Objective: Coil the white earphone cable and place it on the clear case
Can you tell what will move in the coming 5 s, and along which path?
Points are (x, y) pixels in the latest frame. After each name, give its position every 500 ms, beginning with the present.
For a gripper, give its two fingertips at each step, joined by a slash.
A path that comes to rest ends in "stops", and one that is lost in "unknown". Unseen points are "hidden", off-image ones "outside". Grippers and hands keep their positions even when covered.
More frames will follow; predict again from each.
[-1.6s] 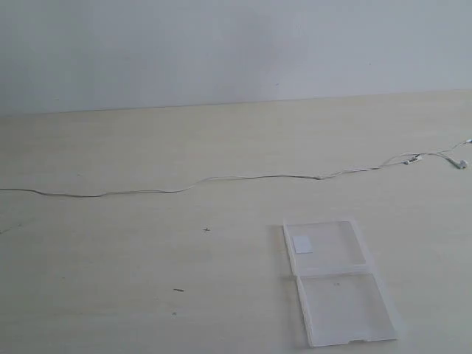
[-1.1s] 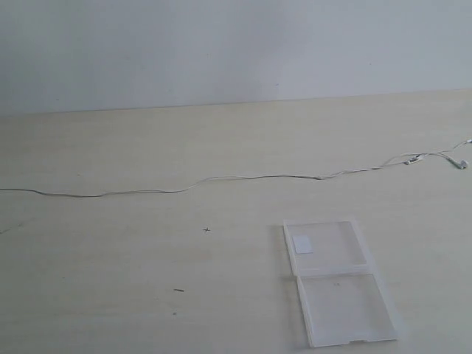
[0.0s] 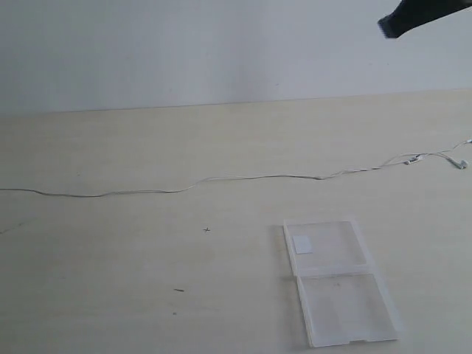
white earphone cable: (257, 177) (257, 177) (257, 177) (257, 177) (257, 163) (258, 148) (255, 128) (235, 94) (203, 105) (198, 116) (237, 118)
robot's right gripper: outside (253, 110)/(254, 110) (238, 152)/(238, 151) (218, 170)/(220, 161) (219, 186)/(222, 170) (219, 180)/(219, 180) (194, 82)/(195, 82) outside outside outside outside

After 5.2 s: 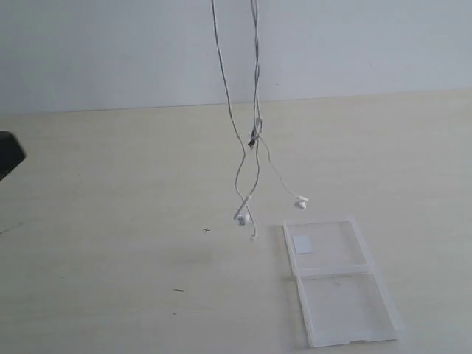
white earphone cable: (253, 118) (233, 118) (268, 125) (250, 125) (248, 128) (264, 132) (257, 127) (263, 120) (285, 124) (264, 138) (224, 115)
robot's left gripper: (21, 141)/(22, 142) (170, 117)/(184, 121) (174, 79)/(213, 81) (198, 74)/(241, 90) (213, 78)/(255, 95) (252, 89)/(297, 110) (226, 79)/(274, 90) (250, 85)/(291, 99) (267, 90)/(315, 107) (279, 104)/(280, 104) (248, 65)/(248, 65)

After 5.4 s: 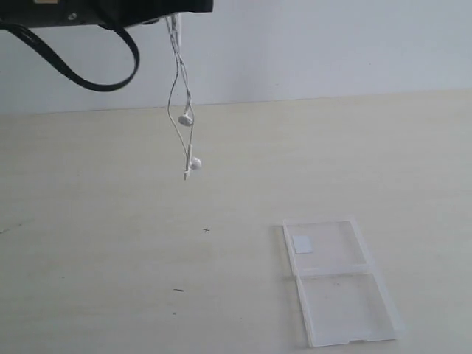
white earphone cable: (183, 90) (209, 103) (202, 99) (183, 98) (164, 99) (145, 100) (145, 97) (157, 96) (170, 97) (176, 94) (162, 84)
robot's left gripper: outside (177, 7)/(177, 8) (155, 14)/(156, 15) (121, 6)/(121, 6) outside outside outside outside outside outside outside
robot's right gripper: outside (403, 32)/(404, 31) (333, 47)/(334, 47) outside (306, 5)/outside (295, 94)/(336, 59) (221, 109)/(262, 80) (168, 145)/(206, 105) (164, 100)/(211, 68) (155, 101)/(203, 73) (140, 101)/(190, 75)

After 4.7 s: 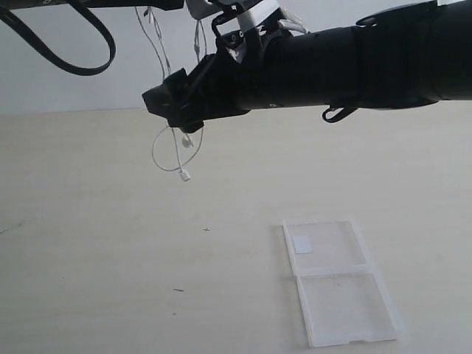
white earphone cable: (177, 92) (152, 79) (160, 81) (162, 74) (168, 86) (178, 83) (171, 79) (169, 83) (169, 83) (197, 71) (241, 44)
robot's right gripper: (145, 103)/(194, 75) (140, 100)/(190, 74) (135, 90)/(186, 66) (134, 87)/(186, 64) (127, 79)/(180, 58) (125, 77)/(177, 58) (127, 96)/(176, 77) (117, 77)/(165, 60) (140, 70)/(151, 66) (170, 65)/(181, 61) (233, 7)/outside

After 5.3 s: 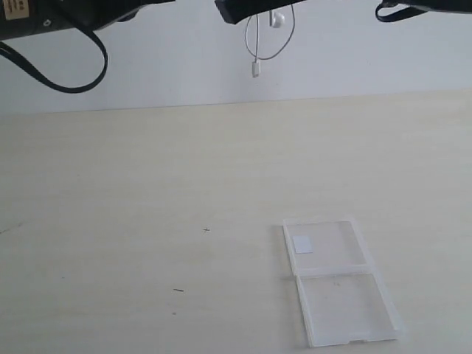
white earphone cable: (264, 21) (248, 16) (253, 40) (267, 48) (383, 61) (344, 136) (288, 186) (327, 167) (320, 186) (324, 190) (326, 192)
robot's left gripper: outside outside outside outside (117, 92)/(118, 92) (100, 184)/(100, 184) (104, 191)/(104, 191) (110, 192)/(110, 192) stops
robot's right gripper: outside outside outside outside outside (364, 136)/(377, 134) (279, 248)/(289, 240) (359, 156)/(372, 149) (333, 166)/(345, 160) (336, 160)/(349, 154) (336, 160)/(349, 154)

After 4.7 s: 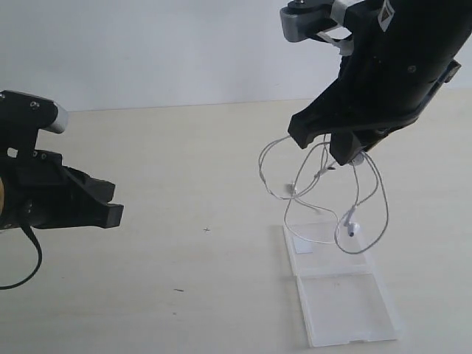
white earphone cable: (324, 192) (327, 192) (348, 243) (341, 258) (333, 273) (335, 282) (343, 284) (349, 283) (350, 283) (344, 276) (341, 271)
robot's right gripper: (336, 160)/(349, 154) (339, 160)/(351, 154) (363, 218)/(375, 212) (342, 252)/(353, 246) (339, 275)/(349, 269) (339, 292)/(348, 286) (344, 292)/(355, 284) (350, 310)/(378, 288) (346, 299)/(386, 267) (348, 290)/(388, 257) (332, 272)/(363, 247)

